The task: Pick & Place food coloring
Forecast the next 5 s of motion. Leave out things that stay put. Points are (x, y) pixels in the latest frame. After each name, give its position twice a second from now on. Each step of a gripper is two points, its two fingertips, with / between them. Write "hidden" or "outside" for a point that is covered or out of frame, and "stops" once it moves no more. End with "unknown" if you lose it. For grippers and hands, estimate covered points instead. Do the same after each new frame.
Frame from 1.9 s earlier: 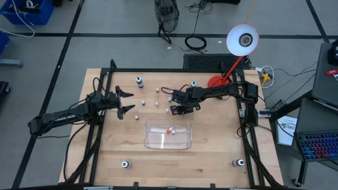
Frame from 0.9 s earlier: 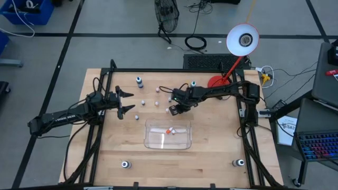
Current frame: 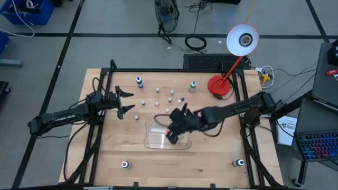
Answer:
robot's right gripper: (169, 128)/(170, 126) (176, 138)/(178, 136) (179, 133)/(180, 132) (178, 134)/(182, 132) (176, 135)/(179, 132) (173, 126)/(177, 123) (167, 106)/(169, 102) (182, 98)/(183, 92) (183, 103)/(182, 96) stops

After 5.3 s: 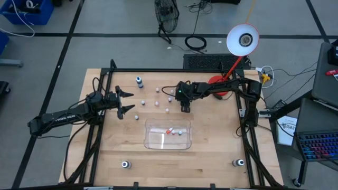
small blue food coloring bottle: hidden hidden hidden (172, 97) (167, 114) stops
robot's left gripper: (135, 95)/(136, 105) (135, 95)/(136, 105) (135, 95)/(136, 105) (135, 95)/(136, 105) (134, 93)/(135, 103) (135, 95)/(135, 104) (154, 104)/(154, 116) (169, 109)/(169, 121) (168, 109)/(166, 121) (168, 112)/(167, 121) (169, 113)/(168, 120)
robot's right gripper: (180, 103)/(181, 99) (181, 104)/(182, 101) (178, 102)/(179, 100) (172, 100)/(173, 99) (167, 116)/(167, 115) stops

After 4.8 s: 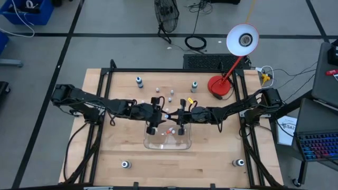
small blue food coloring bottle: (166, 116) (166, 116) (166, 116) hidden hidden hidden hidden hidden (157, 133) stops
robot's left gripper: (168, 113)/(167, 120) (169, 114)/(168, 119) (168, 114)/(168, 117) (155, 121)/(155, 123) (158, 131)/(157, 133) (160, 131)/(159, 133) (159, 131)/(158, 134) (159, 130)/(158, 135) (158, 120)/(156, 129) (145, 107)/(145, 116) (138, 99)/(139, 107)
robot's right gripper: (166, 117)/(166, 115) (166, 117)/(166, 115) (166, 117)/(166, 115) (172, 121)/(172, 117) (172, 119)/(172, 115) (172, 119)/(172, 116) (172, 119)/(172, 116) (172, 119)/(172, 116) (177, 119)/(177, 116) (188, 118)/(188, 115) (193, 114)/(193, 111)

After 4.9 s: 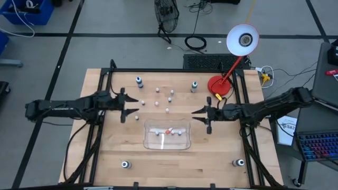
large green food coloring bottle: (194, 87) (194, 87) (194, 87) (194, 87) (194, 87) (194, 87) (193, 87) (186, 89) (177, 115) (175, 123) (177, 124)
robot's right gripper: (192, 117)/(192, 114) (196, 96)/(199, 91) (191, 88)/(197, 84) (190, 86)/(195, 82) (191, 87)/(196, 83) (189, 87)/(194, 83) (190, 86)/(193, 84) (185, 87)/(188, 84) (175, 117)/(176, 113) (175, 124)/(177, 120) (175, 129)/(177, 125)

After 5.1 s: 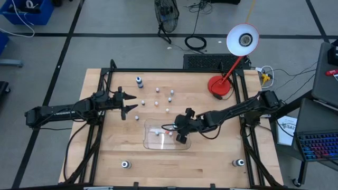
robot's right gripper: (175, 128)/(176, 124) (175, 128)/(176, 124) (174, 128)/(177, 121) (187, 140)/(192, 136) (230, 157)/(239, 156) (233, 164)/(242, 163) (231, 162)/(240, 161) (236, 160)/(245, 159) (234, 162)/(243, 161) (234, 162)/(242, 161) (235, 165)/(241, 164)

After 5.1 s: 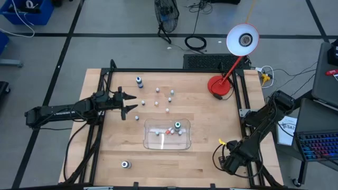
large black food coloring bottle: hidden (219, 161) (192, 150) (172, 140) hidden hidden hidden hidden (187, 140) stops
robot's right gripper: (235, 165)/(241, 164) (219, 161)/(224, 160) (195, 155)/(196, 151) (175, 134)/(176, 129) (183, 138)/(186, 134) (188, 140)/(191, 136) (187, 140)/(191, 134) (186, 140)/(189, 135) (194, 122)/(197, 116) (204, 116)/(207, 110) (201, 105)/(203, 100)

